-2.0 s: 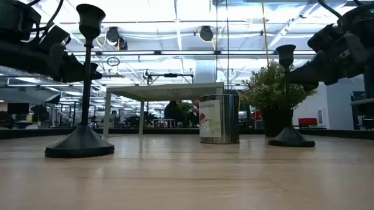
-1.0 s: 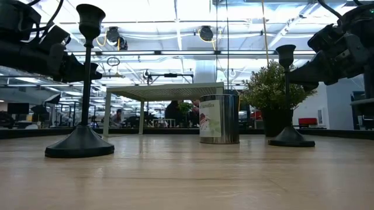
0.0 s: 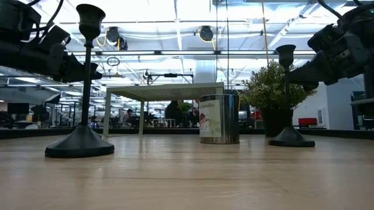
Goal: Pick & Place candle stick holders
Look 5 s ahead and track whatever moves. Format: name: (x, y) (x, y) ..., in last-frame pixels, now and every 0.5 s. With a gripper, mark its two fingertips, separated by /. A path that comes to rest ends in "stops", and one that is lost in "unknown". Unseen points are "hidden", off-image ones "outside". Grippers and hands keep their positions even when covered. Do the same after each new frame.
robot's right gripper: (286, 80)/(285, 81) (286, 80)/(285, 81) (286, 80)/(285, 81) (286, 80)/(285, 81) (286, 80)/(285, 81) (286, 80)/(285, 81) (286, 80)/(285, 81) (286, 80)/(285, 81) (286, 80)/(285, 81) (282, 61)/(280, 63) (286, 34)/(282, 37)

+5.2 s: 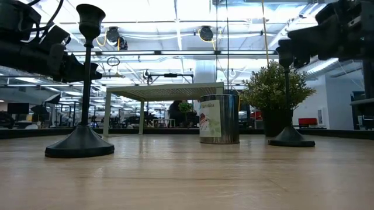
black candlestick holder: (289, 96) (290, 96) (289, 96) (289, 96) (289, 96) (278, 80) (235, 38) (212, 40) (212, 62) (212, 66) (212, 67)
robot's left gripper: (102, 76)/(102, 75) (102, 76)/(102, 74) (103, 73)/(103, 72) (101, 80)/(101, 77) (95, 82)/(101, 80) stops
robot's right gripper: (288, 39)/(280, 46) (293, 52)/(276, 62) (292, 34)/(274, 46) (297, 59)/(277, 72) (287, 74)/(272, 82) (261, 61)/(260, 62) outside (208, 32)/(208, 33) (206, 52)/(207, 52) (206, 57)/(208, 57) (205, 57)/(209, 58)

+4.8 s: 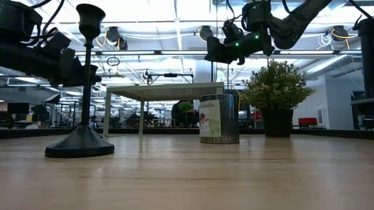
black candlestick holder: (88, 102) (88, 102) (88, 102) (88, 102) (88, 102) (102, 78) (120, 49) (137, 19) (151, 33) (149, 64) (148, 71)
robot's left gripper: (97, 83)/(101, 80) (96, 84)/(102, 79) (90, 62)/(98, 58) (94, 55)/(93, 46) (92, 78)/(94, 75) (99, 90)/(103, 88) (114, 68)/(115, 67) outside (157, 27)/(158, 26) (156, 59)/(156, 59) (153, 67)/(155, 67)
robot's right gripper: (206, 57)/(208, 58) (203, 56)/(211, 59) (205, 48)/(214, 49) (206, 33)/(215, 36) (205, 33)/(214, 37) (203, 32)/(212, 36) (203, 34)/(211, 37) (202, 34)/(210, 37) (200, 31)/(208, 35) (200, 32)/(208, 36) (200, 35)/(208, 39)

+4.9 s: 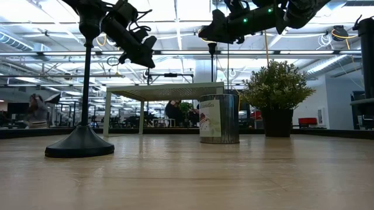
black candlestick holder: (84, 81) (84, 81) (84, 81) (84, 81) (84, 81) (99, 62) (113, 43) (133, 33) (160, 37) (182, 43) (179, 55)
robot's left gripper: (153, 67)/(155, 66) (149, 70)/(152, 69) (141, 65)/(148, 63) (127, 45)/(126, 36) (95, 60)/(73, 43) (104, 86)/(78, 74) (97, 71)/(95, 70) outside (195, 11)/(196, 11) (182, 45)/(183, 44) (179, 65)/(180, 65)
robot's right gripper: (200, 35)/(208, 38) (199, 36)/(207, 39) (206, 30)/(214, 33) (207, 20)/(213, 25) (206, 11)/(211, 17) (206, 9)/(211, 16) (206, 9)/(211, 16) (206, 10)/(211, 17) (207, 17)/(213, 22) (213, 31)/(221, 32) (214, 31)/(221, 32)

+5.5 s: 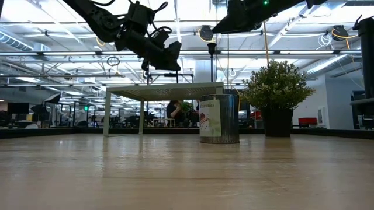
robot's left gripper: (179, 69)/(180, 69) (177, 74)/(179, 74) (175, 78)/(180, 77) (159, 58)/(163, 57) (124, 50)/(123, 42) (35, 45)/(29, 21) outside outside outside outside (94, 14)/(94, 14)

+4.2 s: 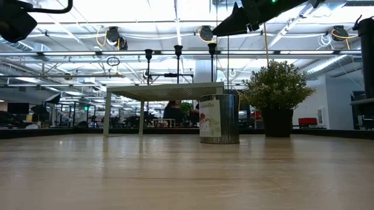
silver metal can: hidden hidden (126, 48) (127, 59) (130, 73) stops
metal can with candles label: (219, 119) (219, 119) (219, 119) (219, 119) (219, 119) (219, 119) (219, 119) (220, 119) (223, 119) (226, 119) (209, 87)
robot's left gripper: outside (4, 44)/(4, 44) (124, 16)/(124, 16) (132, 46)/(132, 46) (137, 64)/(137, 64) (142, 65)/(143, 64) (143, 62)/(146, 61) (149, 29)/(150, 26) (152, 9)/(154, 6) stops
robot's right gripper: (214, 32)/(217, 34) (214, 32)/(217, 34) (214, 32)/(217, 34) (214, 32)/(217, 34) (214, 35)/(218, 36) (214, 34)/(217, 36) (214, 32)/(216, 34) (225, 33)/(220, 40) (234, 95)/(226, 92) (234, 107)/(227, 105) (219, 91)/(219, 91)

